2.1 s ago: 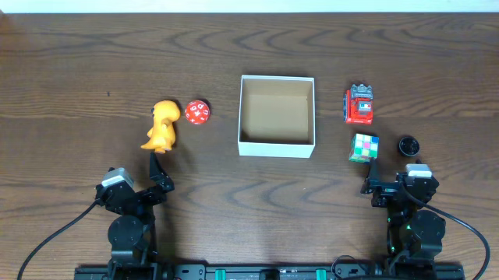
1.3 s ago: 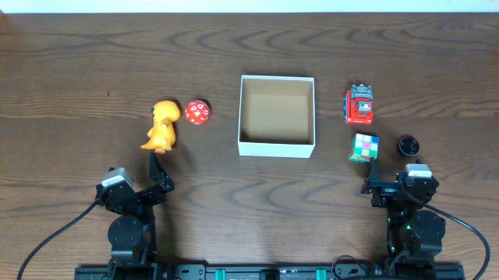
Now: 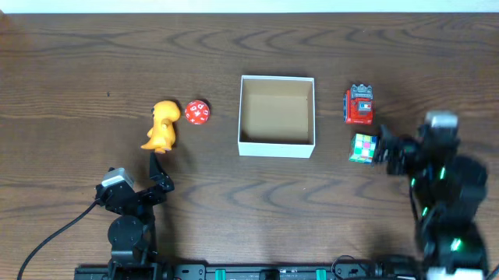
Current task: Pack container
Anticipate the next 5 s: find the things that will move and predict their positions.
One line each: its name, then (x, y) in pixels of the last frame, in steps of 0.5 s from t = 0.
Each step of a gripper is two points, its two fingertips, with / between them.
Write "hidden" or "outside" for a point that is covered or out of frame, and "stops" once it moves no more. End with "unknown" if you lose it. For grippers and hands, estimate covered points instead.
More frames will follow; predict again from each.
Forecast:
red toy fire truck: (358, 104) (358, 104) (358, 104) (358, 104) (358, 104) (361, 104) (363, 96) (344, 75) (288, 92) (281, 102) (282, 101)
robot's right gripper: (380, 122)/(426, 123) (365, 78)/(406, 81) (349, 95)/(386, 91) (346, 107)/(381, 103) (344, 109)/(378, 107) (350, 109)/(374, 108) (356, 98)/(381, 96) (333, 83)/(361, 71) (285, 108)/(304, 85) (284, 118)/(293, 92) (287, 109)/(294, 83)

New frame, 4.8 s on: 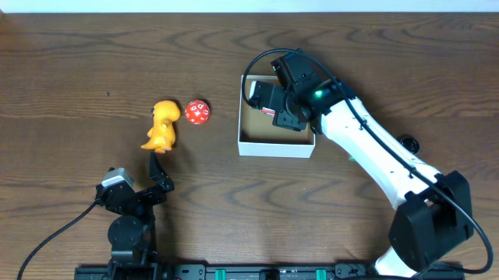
red toy fire truck: (279, 105) (287, 96) (287, 100) (286, 103) stops
robot's right gripper: (282, 116)/(289, 90) (291, 109)/(298, 84) (288, 111)/(294, 86) (291, 115)/(294, 91) (292, 115)/(296, 91) (290, 115)/(294, 92) (289, 118)/(294, 88) (289, 118)/(295, 87) (301, 79)/(340, 49) (389, 104)/(439, 104) (368, 130)/(408, 139)

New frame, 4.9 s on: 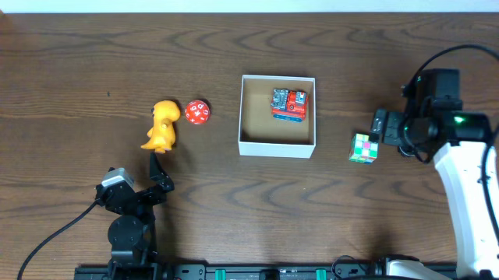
robot's right gripper: (374, 127)/(415, 136) (360, 128)/(396, 137) (358, 124)/(392, 139) (348, 136)/(384, 146) (347, 143)/(383, 148) (345, 148)/(379, 151) (349, 149)/(376, 152) (353, 146)/(378, 148) (351, 139)/(381, 141) (350, 147)/(378, 149) (350, 149)/(377, 150)

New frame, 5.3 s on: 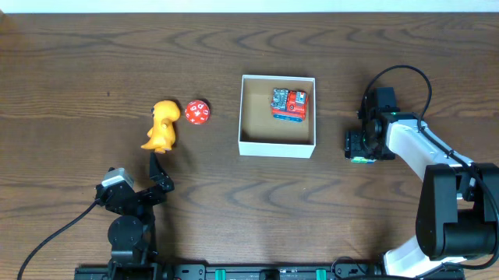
multicoloured puzzle cube: (364, 149) (363, 150) (354, 144) (331, 122) (308, 100) (283, 88) (266, 89) (262, 92) (261, 103) (262, 121) (261, 121)
robot's right gripper: (350, 151)/(376, 152) (352, 152)/(374, 153) (343, 142)/(364, 142) (322, 123)/(344, 121) (291, 103)/(313, 101) (264, 87)/(284, 85) (253, 88)/(272, 86) (250, 94)/(269, 92) (249, 93)/(268, 91) (247, 93)/(270, 91) (256, 109)/(277, 104)

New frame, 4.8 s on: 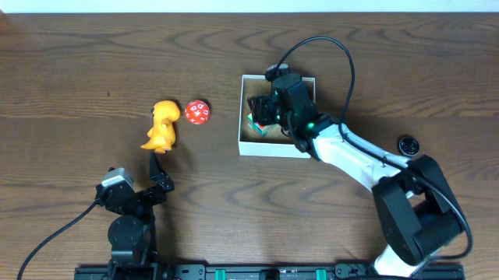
robot's right gripper: (250, 102)/(271, 99) (276, 114)/(279, 112) (277, 123)/(277, 123) (284, 139)/(284, 139) (281, 136)/(281, 136) (273, 134)/(273, 134) (276, 116)/(276, 116) (276, 116)/(276, 116) (264, 123)/(264, 122) (251, 107)/(268, 96) (330, 102)/(366, 102)

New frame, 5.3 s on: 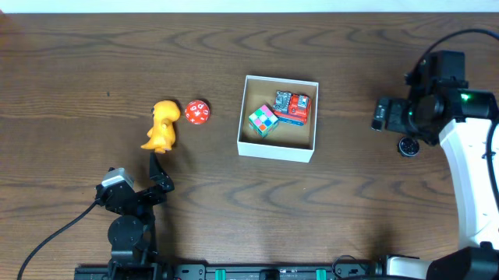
small black wheel: (409, 146) (409, 146) (409, 146) (407, 146) hidden hidden (306, 81) (278, 82) (261, 95) (257, 101) (257, 102)
robot's right gripper: (376, 118)/(417, 128) (392, 126)/(429, 140) (395, 134)/(430, 149) (392, 143)/(418, 154) (399, 140)/(417, 147) (363, 105)/(381, 109) (286, 86)/(305, 81) (264, 85)/(281, 80) (248, 97)/(276, 88) (265, 86)/(302, 76) (391, 106)/(436, 119)

